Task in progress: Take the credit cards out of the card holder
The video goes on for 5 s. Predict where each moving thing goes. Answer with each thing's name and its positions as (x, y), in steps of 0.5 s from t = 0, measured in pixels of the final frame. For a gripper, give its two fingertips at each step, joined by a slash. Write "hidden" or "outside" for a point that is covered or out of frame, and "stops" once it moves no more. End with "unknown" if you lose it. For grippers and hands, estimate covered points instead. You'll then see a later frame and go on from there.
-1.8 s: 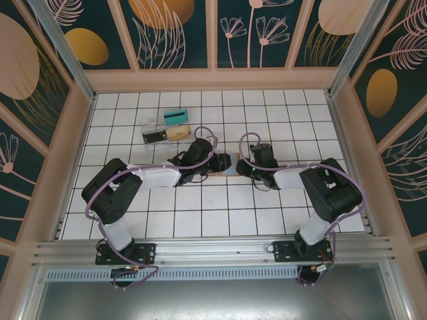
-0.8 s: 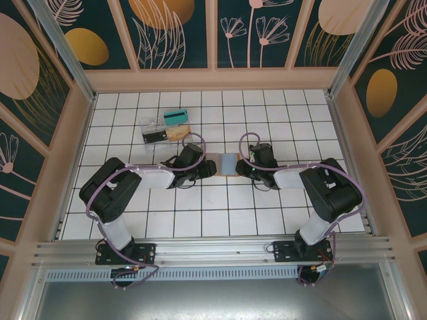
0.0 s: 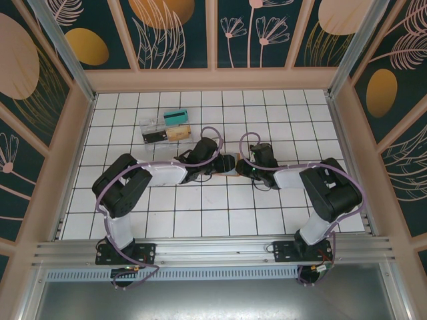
robot's left gripper: (227, 161)/(236, 160) (211, 159)/(216, 158) (204, 163)/(205, 163) stops
robot's right gripper: (237, 164)/(240, 165) (235, 161)/(239, 162) (221, 156)/(223, 157) (218, 162)/(221, 163) (217, 162)/(219, 162) (216, 162)/(219, 163) (216, 162)/(219, 163) (218, 163)/(221, 163) (218, 163)/(218, 163) (223, 164)/(223, 164) (225, 164)/(226, 164)

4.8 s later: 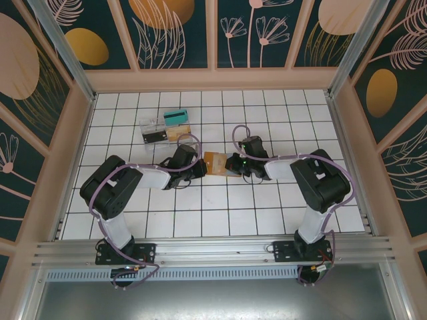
orange credit card: (220, 164) (218, 164) (218, 164) (223, 164) (231, 163) (240, 157) (235, 147) (225, 151) (223, 151) (215, 147) hidden
robot's left gripper: (206, 165)/(206, 165) (206, 165)/(206, 165) (206, 165)/(206, 165) (206, 165)/(206, 165) (206, 165)/(206, 165) (201, 160)/(210, 158) (214, 149)/(219, 148) (218, 148)/(221, 147) (219, 149)/(219, 149) (214, 147)/(214, 147) (187, 137)/(188, 137)
robot's right gripper: (226, 164)/(226, 164) (223, 164)/(225, 164) (224, 165)/(224, 165) (229, 165)/(229, 165) (236, 164)/(237, 164) (245, 158)/(246, 158) (242, 150)/(243, 150) (234, 153)/(234, 153) (231, 153)/(232, 153) (229, 152)/(240, 150) (236, 154)/(249, 151)

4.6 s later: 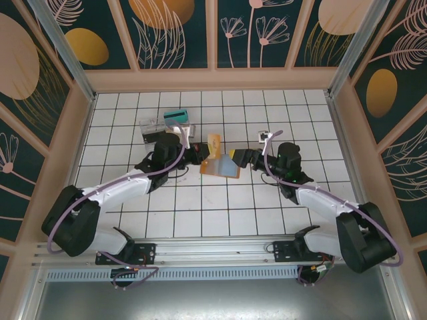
orange credit card: (213, 147) hidden hidden hidden hidden hidden hidden hidden hidden (179, 130) (179, 130)
robot's left gripper: (210, 144)/(210, 144) (184, 136)/(185, 136) (176, 131)/(177, 131) (179, 131)/(179, 132) (178, 132)/(179, 132) (178, 130)/(178, 130) (179, 125)/(179, 126) (179, 129)/(179, 130) (177, 122)/(178, 127) (175, 113)/(178, 120) (150, 100)/(172, 114)
robot's right gripper: (231, 151)/(242, 148) (237, 154)/(249, 151) (236, 155)/(249, 152) (234, 158)/(246, 155) stops

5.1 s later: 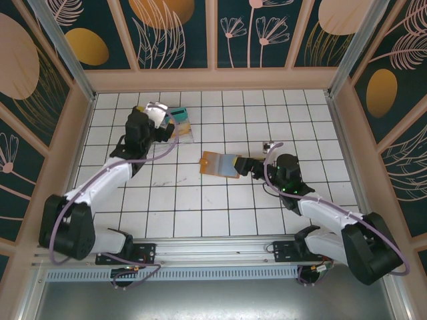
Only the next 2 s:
robot's left gripper: (143, 107)/(168, 117) (120, 147)/(144, 140) (100, 155)/(123, 143) (97, 155)/(119, 143) (106, 150)/(129, 142)
robot's right gripper: (235, 158)/(249, 156) (251, 145)/(272, 147) (287, 139)/(311, 146) (293, 144)/(316, 149) (291, 144)/(314, 147)

